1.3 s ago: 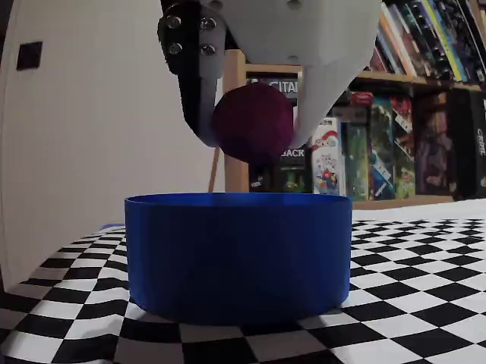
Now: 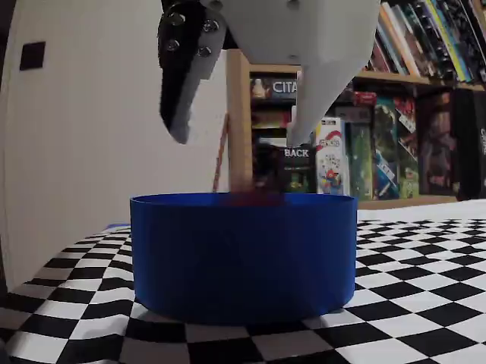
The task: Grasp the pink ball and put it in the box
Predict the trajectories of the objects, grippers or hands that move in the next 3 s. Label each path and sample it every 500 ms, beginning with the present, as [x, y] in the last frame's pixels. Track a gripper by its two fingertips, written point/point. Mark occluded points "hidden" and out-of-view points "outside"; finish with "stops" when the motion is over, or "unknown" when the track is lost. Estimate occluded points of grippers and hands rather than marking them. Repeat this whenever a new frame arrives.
white robot gripper: [183, 143]/[292, 146] [205, 71]/[287, 79] [226, 50]/[283, 60] [248, 64]/[279, 72] [269, 78]/[276, 84] [275, 127]/[276, 137] [277, 185]/[278, 200]

